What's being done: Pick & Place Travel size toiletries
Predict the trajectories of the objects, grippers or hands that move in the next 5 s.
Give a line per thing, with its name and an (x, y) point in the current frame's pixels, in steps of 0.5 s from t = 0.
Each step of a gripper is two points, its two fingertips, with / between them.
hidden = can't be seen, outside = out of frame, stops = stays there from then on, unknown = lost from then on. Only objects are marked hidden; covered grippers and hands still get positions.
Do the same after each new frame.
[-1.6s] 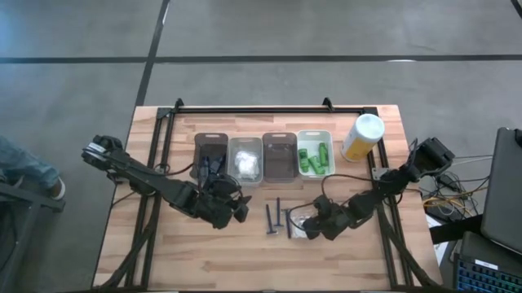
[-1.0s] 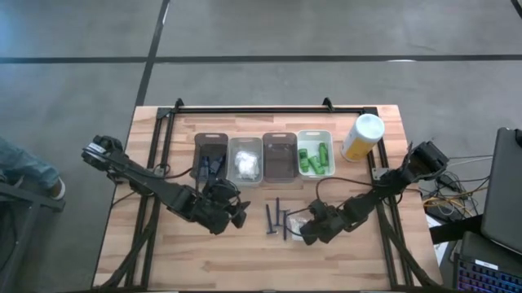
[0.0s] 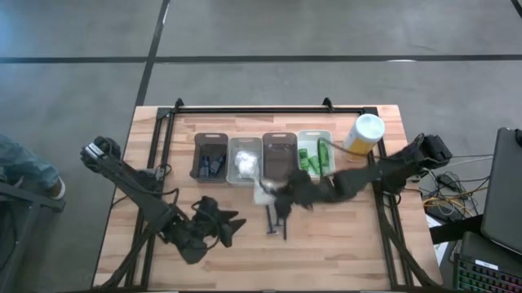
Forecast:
clear packet of white toiletries: (264, 192) (256, 184) (247, 175) (248, 175) (251, 175) (249, 170) (249, 168) (249, 167) (247, 168) (245, 169) (245, 165)
robot's left gripper: (238, 212)/(245, 218) (236, 217)/(242, 222) (225, 209)/(232, 213) (218, 181)/(226, 187) (221, 161)/(228, 169) (236, 161)/(238, 169) (241, 160)/(241, 165) (245, 155)/(247, 160) (245, 160)/(245, 165) stops
robot's right gripper: (272, 195)/(272, 195) (261, 170)/(261, 170) (248, 172)/(248, 172) (260, 172)/(261, 172) (260, 174)/(260, 174) (260, 172)/(260, 172) (262, 174)/(262, 174) (258, 169)/(258, 169) (257, 167)/(257, 167) stops

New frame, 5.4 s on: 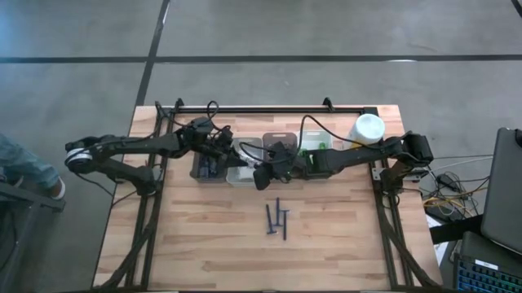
blue disposable razor: (270, 221) (270, 221) (270, 221) (270, 221) (270, 221) (270, 221) (270, 221) (270, 221) (270, 221) (270, 221) (265, 234)
robot's left gripper: (247, 160)/(247, 162) (245, 153)/(246, 154) (244, 155)/(245, 156) (241, 160)/(243, 162) (235, 150)/(240, 155) (242, 161)/(244, 164) (247, 138)/(247, 138) (246, 145)/(246, 145) (235, 172)/(235, 174) (232, 182)/(232, 184) (230, 194)/(230, 196)
robot's right gripper: (255, 166)/(256, 166) (257, 168)/(265, 162) (267, 161)/(280, 154) (268, 169)/(278, 162) (271, 171)/(284, 163) (270, 171)/(285, 163) (274, 172)/(287, 165) (278, 179)/(292, 172) (281, 202)/(297, 198) (278, 232)/(294, 231) (281, 234)/(297, 230)

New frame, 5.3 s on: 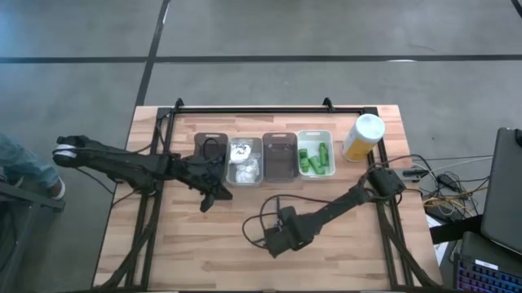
blue disposable razor: hidden hidden hidden hidden hidden (277, 228) (274, 225) (269, 204) (262, 184) (259, 179) (259, 179)
blue disposable razor: (278, 213) (278, 213) (278, 213) (278, 213) (278, 213) (266, 217) stops
robot's left gripper: (232, 195)/(232, 197) (232, 194)/(232, 196) (233, 193)/(233, 194) (233, 192)/(233, 193) (232, 194)/(232, 195) (228, 187)/(227, 189) (228, 184)/(227, 186) (234, 176)/(235, 179) (248, 176)/(247, 181) (257, 176)/(256, 182) (261, 175)/(260, 180)
robot's right gripper: (281, 234)/(295, 230) (278, 236)/(289, 233) (277, 233)/(291, 229) (278, 232)/(290, 226) (283, 235)/(290, 231) (286, 235)/(287, 235) (287, 235)/(288, 234) (276, 212)/(277, 212) (260, 191)/(261, 191) (258, 187)/(259, 187) (258, 187)/(259, 187)

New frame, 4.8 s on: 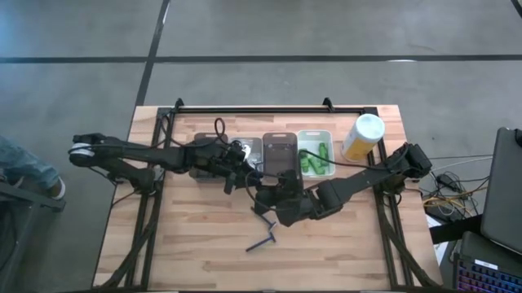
blue disposable razor: (259, 179) (262, 178) (273, 173) (274, 161) (277, 165) stops
robot's left gripper: (262, 175)/(260, 180) (261, 176)/(260, 180) (251, 175)/(252, 180) (241, 176)/(241, 182) (237, 171)/(237, 176) (231, 176)/(232, 182) (226, 184)/(227, 190) (223, 196)/(223, 202) (226, 195)/(226, 201) (226, 196)/(225, 202) (217, 198)/(215, 205)
robot's right gripper: (258, 187)/(259, 187) (258, 187)/(259, 187) (276, 180)/(276, 180) (277, 162)/(278, 162) (278, 164)/(282, 165) (268, 176)/(277, 174) (269, 219)/(276, 212) (262, 224)/(270, 214) (264, 223)/(268, 218) (268, 222)/(269, 221) (268, 210)/(269, 210)

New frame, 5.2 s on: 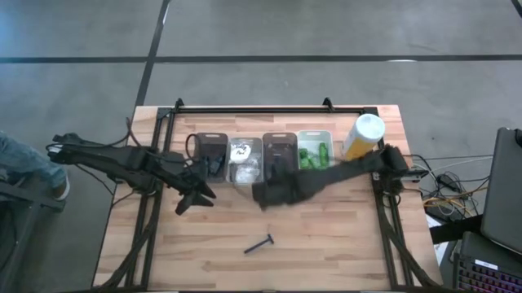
blue disposable razor: (259, 244) (259, 244) (259, 244) (259, 244) (259, 244) (259, 244) (259, 244) (259, 244) (259, 244) (257, 235) (257, 209)
robot's left gripper: (215, 196)/(213, 203) (215, 192)/(213, 199) (215, 181)/(215, 188) (216, 180)/(217, 186) stops
robot's right gripper: (272, 189)/(273, 188) (276, 158)/(277, 158) (278, 164)/(280, 164) (274, 165)/(283, 162) (269, 204)/(272, 192) (265, 235)/(261, 223) (265, 251)/(260, 238) (265, 252)/(261, 239) (264, 250)/(261, 241) (261, 241)/(261, 240) (258, 210)/(259, 210)

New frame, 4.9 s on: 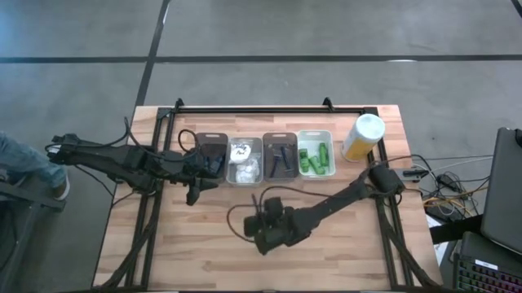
blue disposable razor: (257, 209) hidden hidden (272, 160) hidden hidden hidden (272, 160) stops
robot's left gripper: (217, 176)/(218, 183) (211, 174)/(212, 182) (205, 172)/(206, 180) (206, 171)/(206, 179) (207, 171)/(208, 179) (208, 171)/(209, 179) (208, 170)/(209, 178) (204, 180)/(204, 187) (193, 175)/(190, 182) (188, 168)/(185, 175) (188, 167)/(185, 174)
robot's right gripper: (256, 216)/(257, 216) (272, 165)/(273, 165) (279, 163)/(281, 163) (273, 162)/(283, 161) (259, 171)/(271, 164) (248, 171)/(262, 159) (247, 180)/(260, 165) (232, 193)/(239, 177) (244, 186)/(245, 171) (283, 177)/(280, 162) (309, 172)/(307, 156)

